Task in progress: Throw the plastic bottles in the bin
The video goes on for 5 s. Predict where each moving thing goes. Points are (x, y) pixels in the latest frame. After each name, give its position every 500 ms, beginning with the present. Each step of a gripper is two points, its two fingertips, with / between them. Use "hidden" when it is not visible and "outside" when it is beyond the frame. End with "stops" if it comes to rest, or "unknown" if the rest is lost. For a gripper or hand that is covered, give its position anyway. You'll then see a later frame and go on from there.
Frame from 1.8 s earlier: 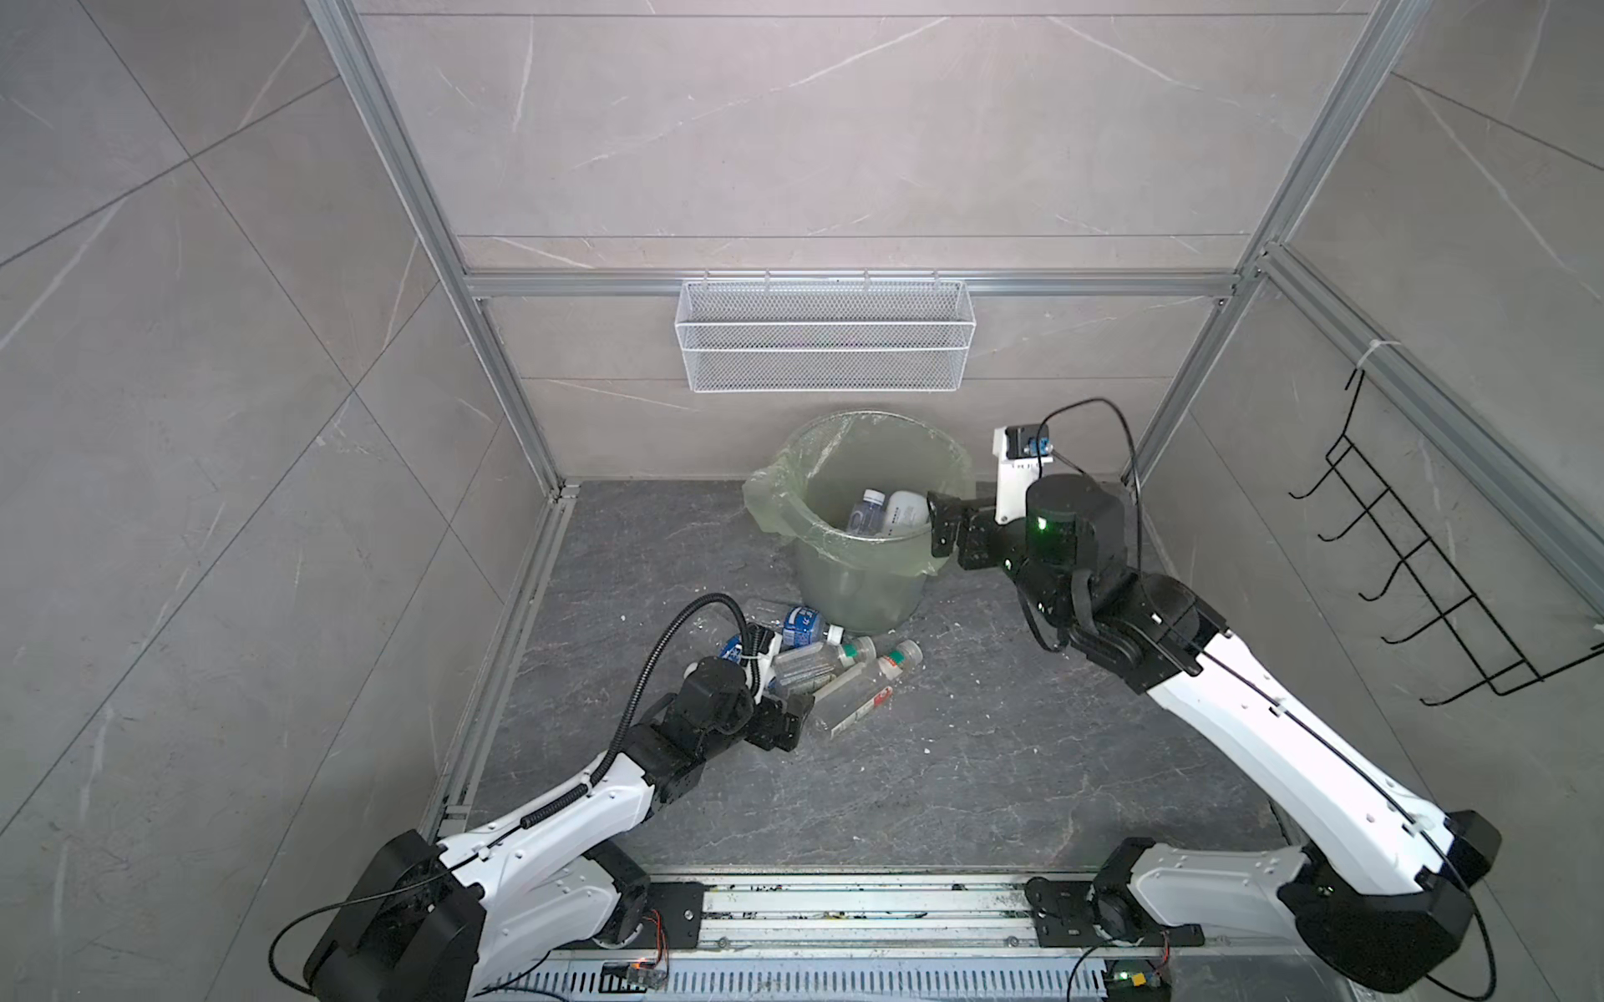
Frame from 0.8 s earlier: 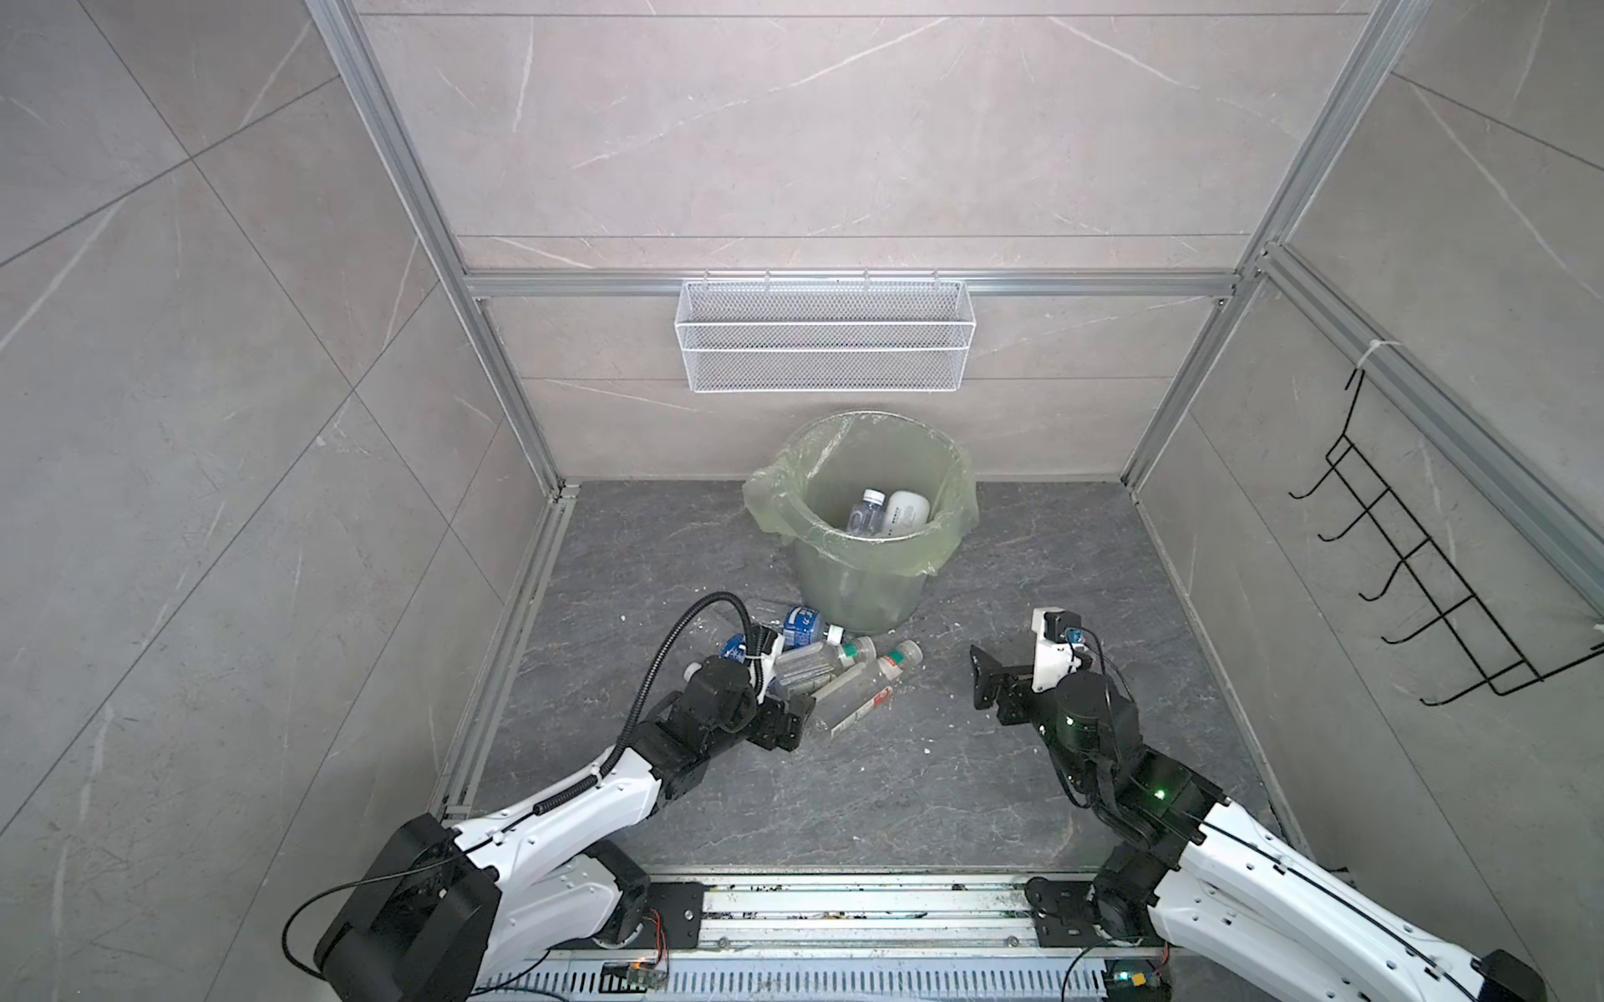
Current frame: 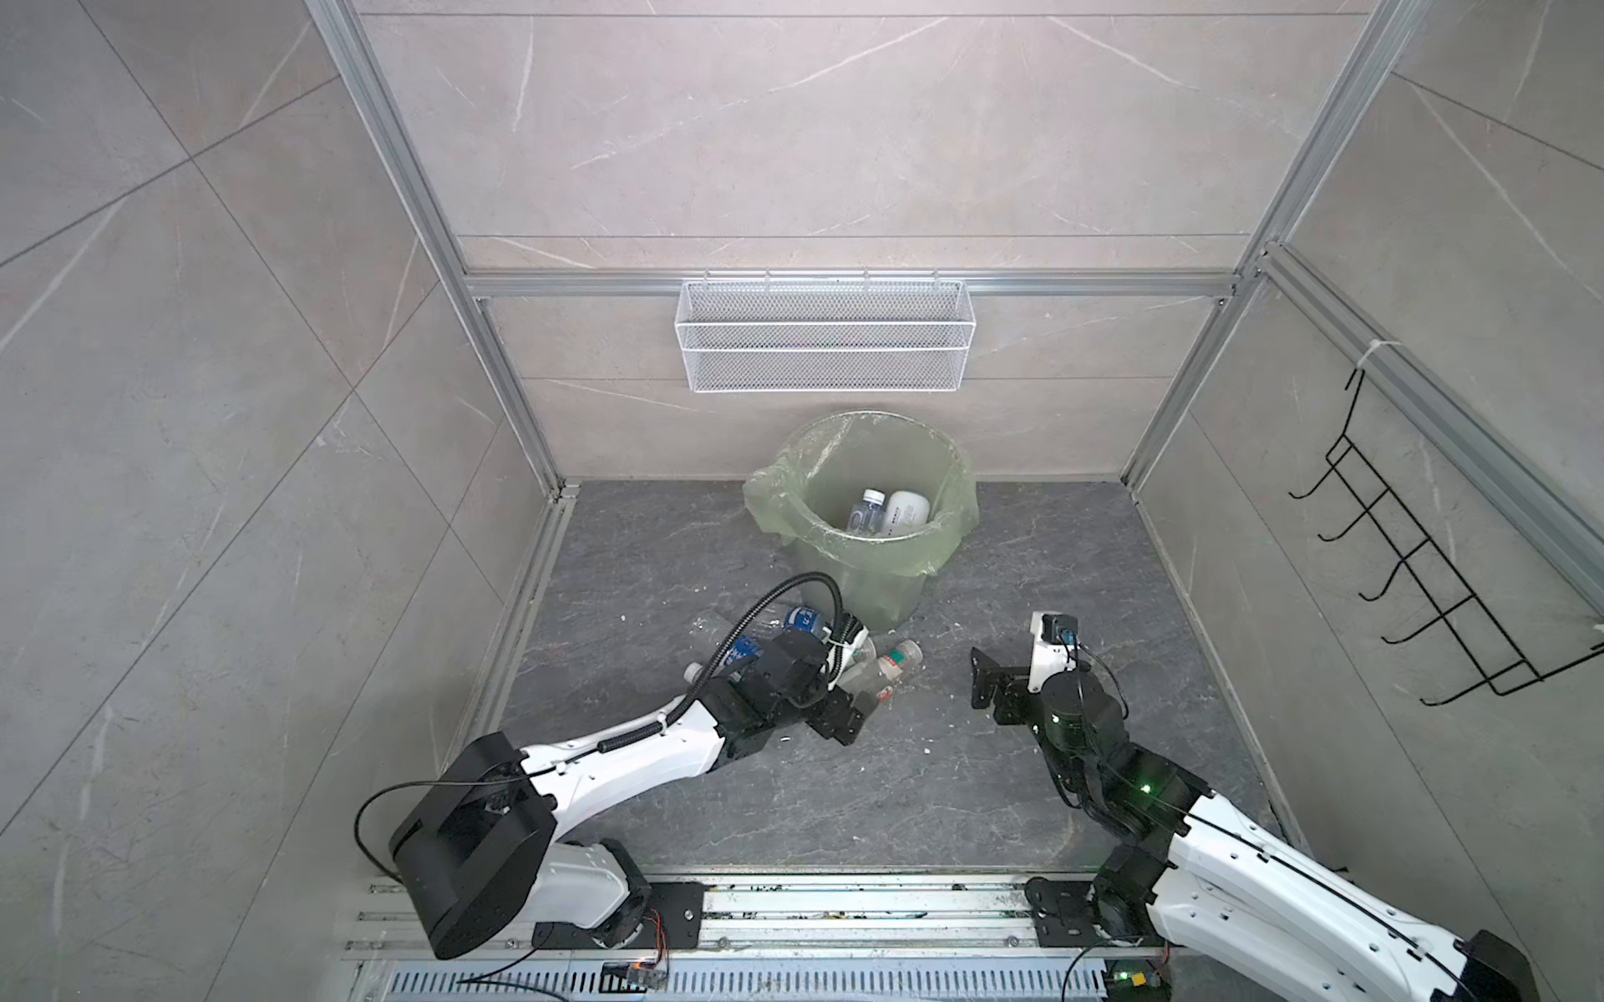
clear bottle with red and green label: (862, 689) (864, 689) (866, 689) (868, 689) (870, 689) (868, 688) (850, 677) (800, 659) (770, 619) (846, 489) (853, 488)
robot's left gripper: (827, 666)/(876, 704) (831, 679)/(877, 719) (825, 685)/(869, 724) (833, 686)/(871, 721) (837, 688)/(873, 721) (842, 693)/(870, 719) (827, 686)/(855, 711) (790, 669)/(823, 692) (736, 665)/(772, 685) (842, 420)/(903, 441) (804, 450)/(875, 470)

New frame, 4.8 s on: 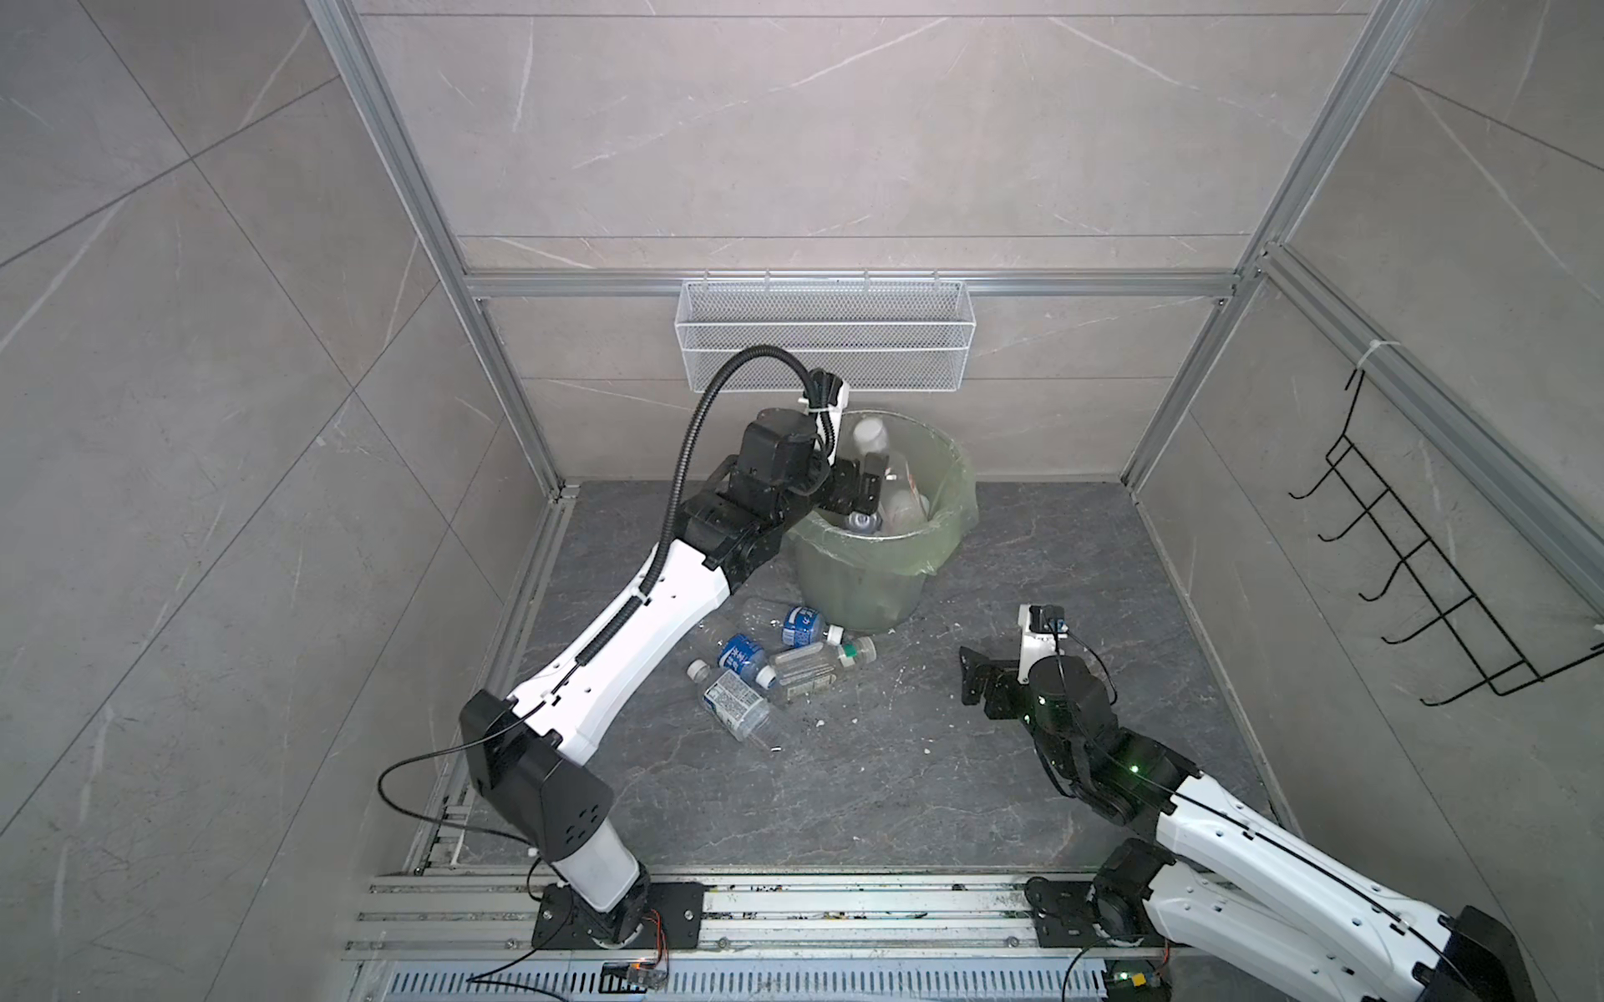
clear bottle with red and green label: (870, 476) (819, 511) stops
water bottle with pale blue label: (734, 701) (734, 701) (734, 701) (734, 701) (734, 701) (734, 703) (734, 706) (739, 709) (739, 714) (773, 725) (802, 733)
robot's left gripper: (817, 442)/(887, 460) (767, 469)/(841, 490) (740, 552)/(810, 571) (722, 620)/(787, 635) (693, 631)/(758, 639) (660, 644)/(725, 640) (641, 652)/(705, 640) (636, 654)/(701, 640) (636, 656)/(700, 643) (650, 657)/(713, 646) (663, 660)/(725, 650)
robot's right gripper: (961, 651)/(1025, 650) (956, 656)/(1019, 654) (948, 649)/(1010, 645) (913, 668)/(968, 652) (791, 703)/(845, 660) (752, 717)/(802, 672) (736, 721)/(785, 676) (727, 724)/(775, 679) (735, 727)/(771, 693) (781, 756)/(810, 724) (820, 770)/(850, 738)

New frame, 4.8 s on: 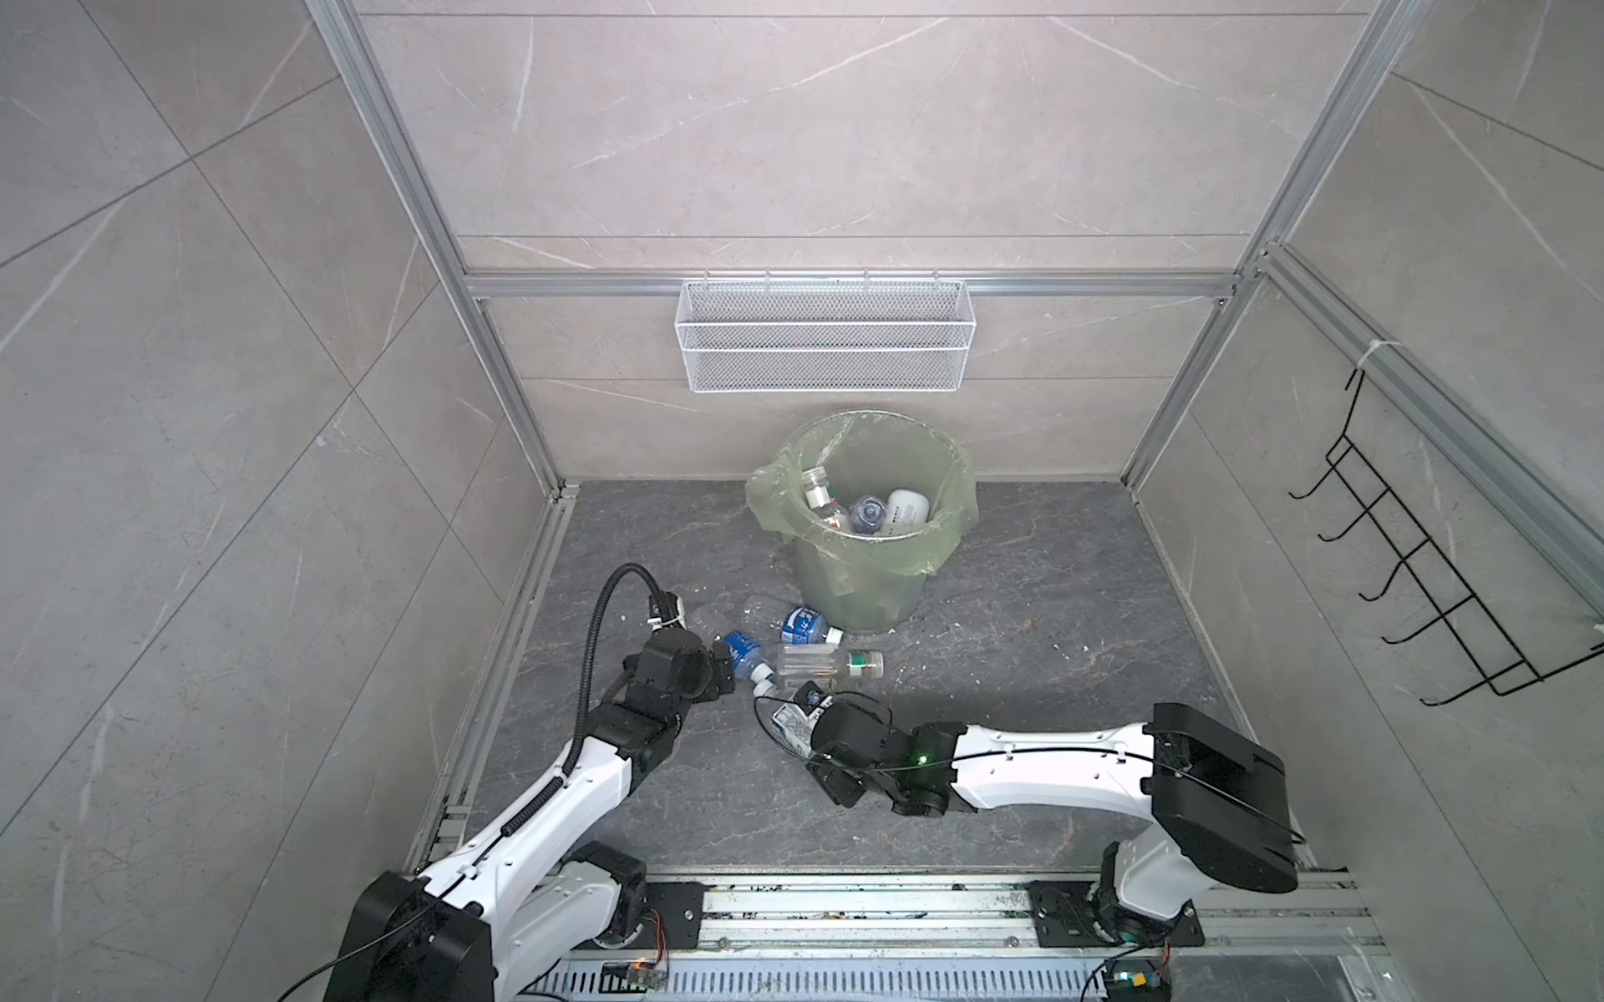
water bottle with pale blue label: (799, 731) (807, 736) (805, 723) (813, 721) (869, 700) (933, 674) (938, 534) (900, 448) (858, 470) stops
robot's left gripper: (660, 659)/(722, 649) (664, 660)/(726, 651) (667, 658)/(728, 649) (675, 656)/(735, 649) (715, 645)/(771, 648) (737, 639)/(789, 649) (750, 642)/(800, 656) (750, 645)/(800, 658) (748, 642)/(799, 656) (731, 643)/(786, 652) (709, 647)/(768, 647)
robot's right gripper: (813, 764)/(842, 732) (812, 778)/(851, 736) (803, 748)/(841, 715) (808, 750)/(836, 723) (863, 745)/(894, 722) (923, 709)/(958, 692) (935, 651)/(976, 637) (865, 381)/(936, 388) (898, 445)/(969, 448) (932, 550)/(1000, 547) (940, 653)/(1002, 645)

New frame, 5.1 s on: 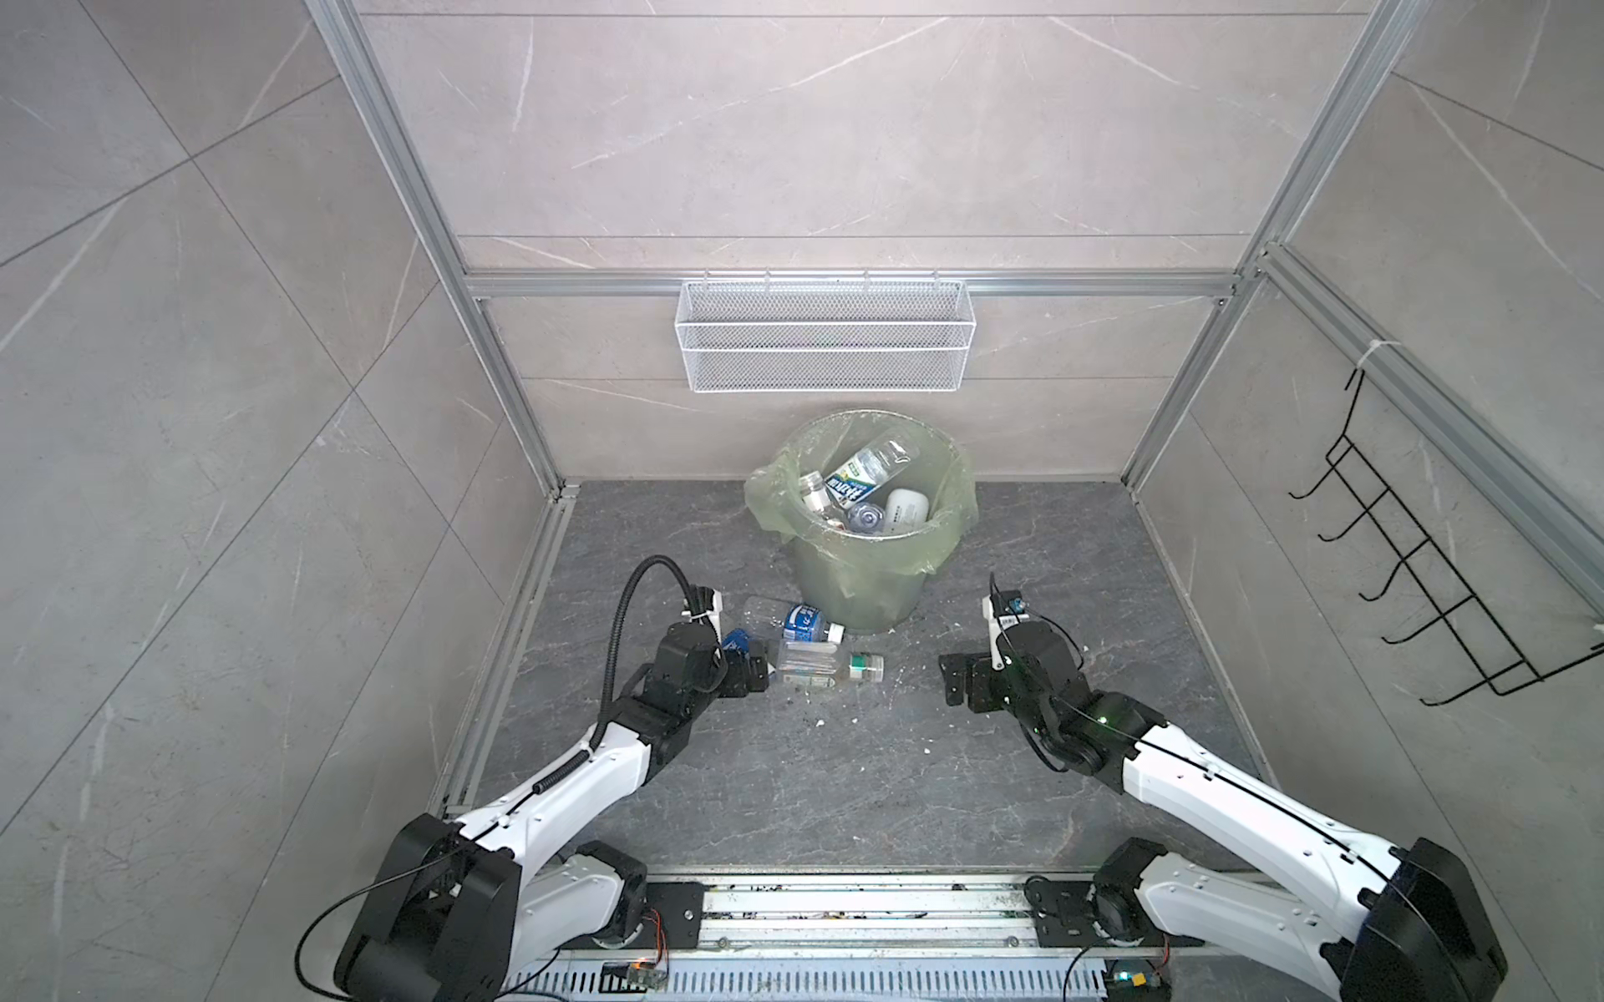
blue-label bottle: (737, 641) (734, 641) (733, 641) (726, 645) (714, 654) (712, 657) (712, 659) (714, 660) (723, 655) (763, 574) (851, 504)
robot's left gripper: (707, 649)/(766, 646) (698, 645)/(758, 633) (697, 644)/(756, 629) (692, 652)/(746, 635) (687, 658)/(739, 641) (689, 670)/(737, 652) (694, 672)/(731, 659) (704, 667)/(740, 660) (719, 668)/(753, 671) (745, 610)/(779, 622) (830, 419)/(891, 428)

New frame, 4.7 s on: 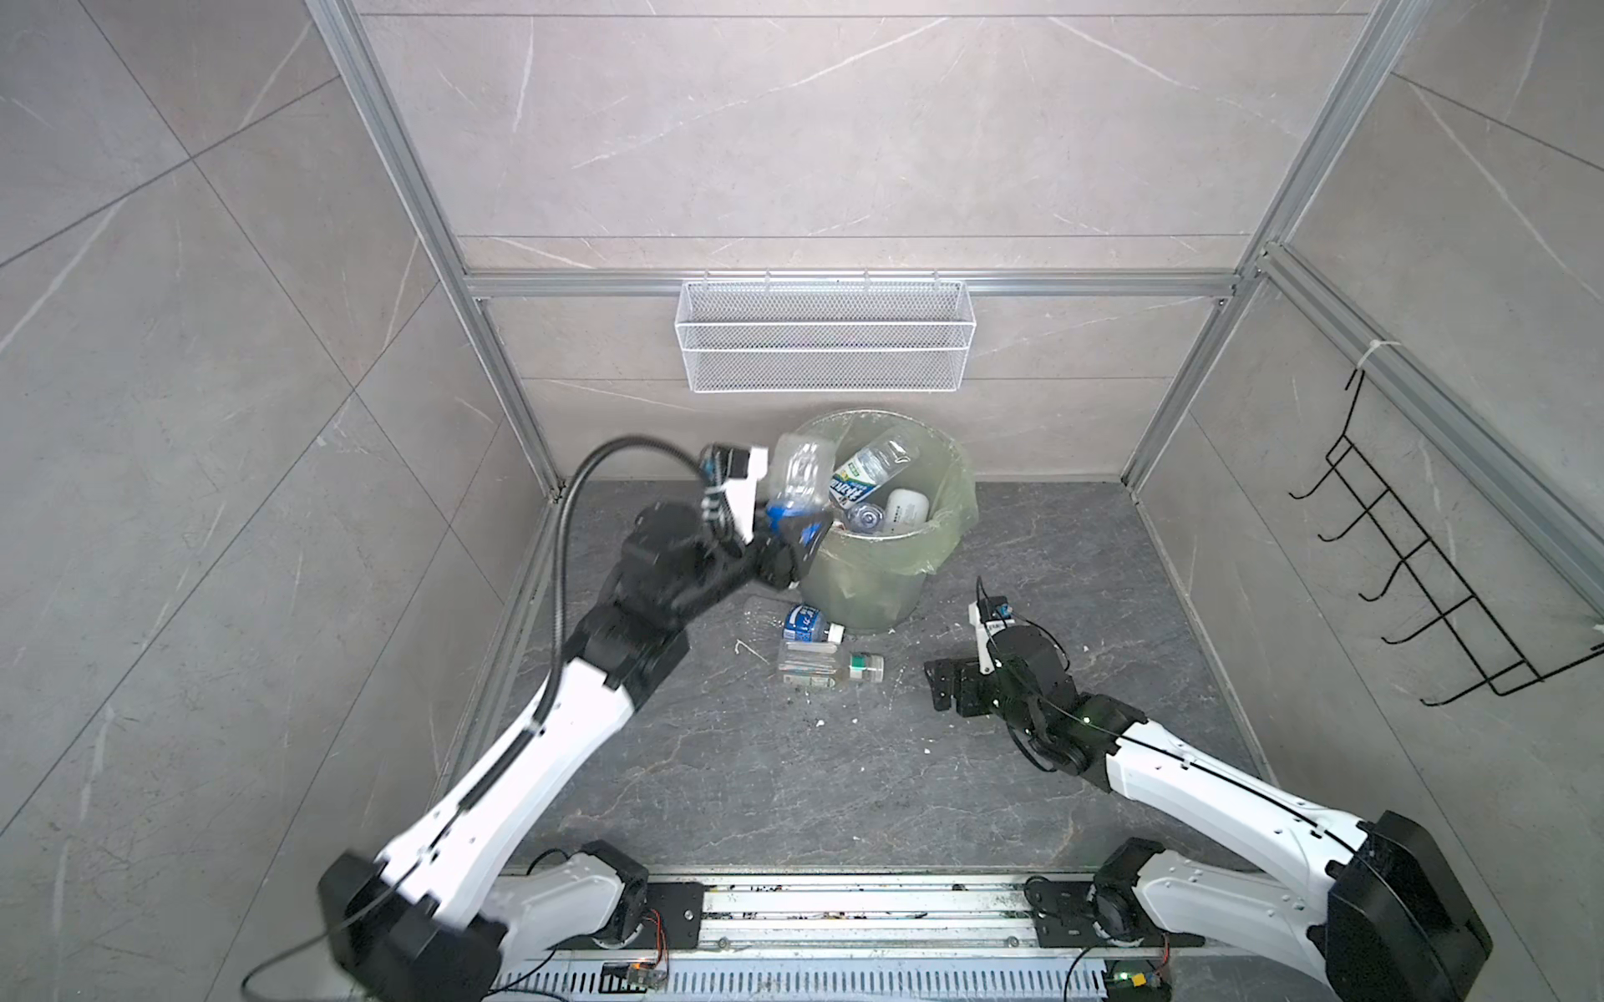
clear bottle with green neck label: (827, 664) (827, 664) (827, 664) (827, 664) (827, 664) (827, 665) (827, 666) (825, 674) (822, 694) (819, 699) (817, 721)
blue-label bottle: (797, 496) (887, 509) (894, 510) stops
robot's left gripper: (793, 503)/(830, 515) (806, 463)/(866, 473) (754, 517)/(818, 529) (727, 602)/(790, 608) (709, 631)/(770, 631) (698, 634)/(758, 630) (695, 644)/(752, 635) stops
robot's right gripper: (926, 667)/(984, 660) (928, 662)/(986, 655) (921, 665)/(977, 655) (871, 707)/(924, 672) (823, 688)/(872, 643) (798, 687)/(840, 639) (795, 685)/(835, 639) (787, 703)/(822, 656) (788, 728)/(821, 677) (788, 722)/(823, 669) (797, 749)/(828, 696)

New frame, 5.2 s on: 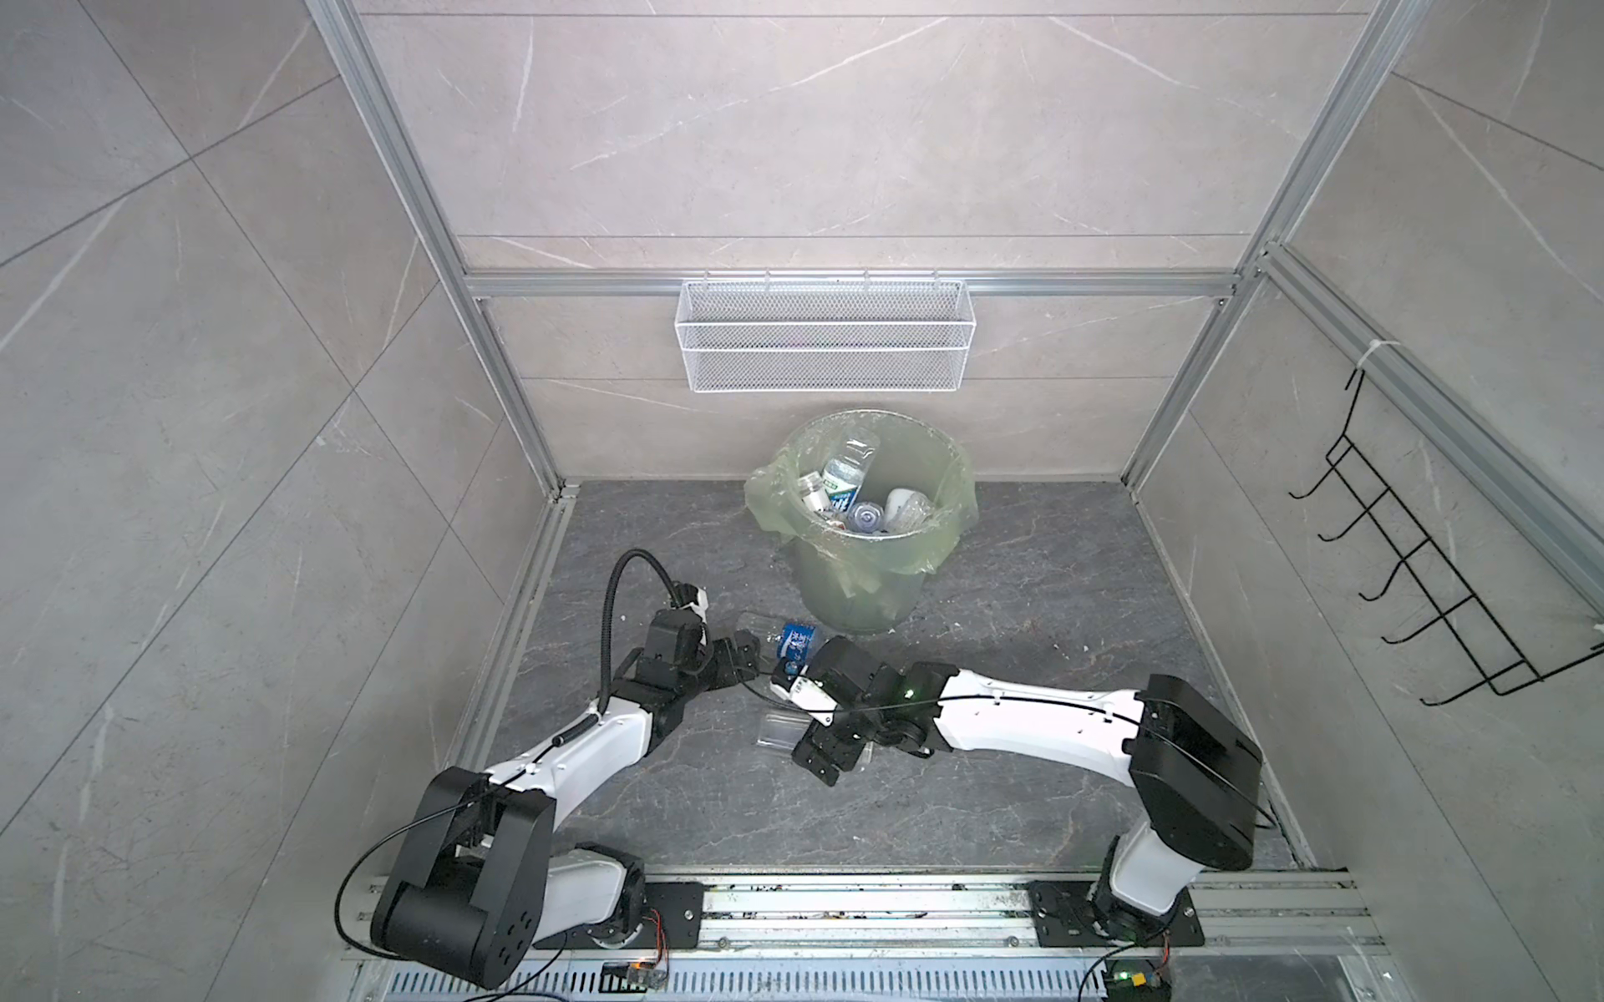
clear bottle with green neck label: (807, 734) (805, 736) (817, 738) (833, 737) (878, 731) (929, 693) (925, 483) (877, 509) stops
robot's left gripper: (704, 656)/(758, 644) (704, 658)/(758, 645) (708, 657)/(761, 644) (714, 657)/(765, 645) (741, 652)/(793, 649) (757, 646)/(808, 652) (759, 645)/(810, 652) (759, 642)/(810, 649) (756, 640)/(808, 647) (733, 641)/(788, 643) (696, 639)/(752, 631)
robot's right gripper: (797, 760)/(829, 704) (794, 769)/(826, 711) (787, 756)/(813, 711) (812, 750)/(829, 724) (866, 736)/(889, 715) (914, 716)/(942, 703) (900, 475)/(941, 471) (877, 439)/(950, 435) (901, 514)/(970, 505) (843, 625)/(896, 588) (796, 668)/(834, 626)

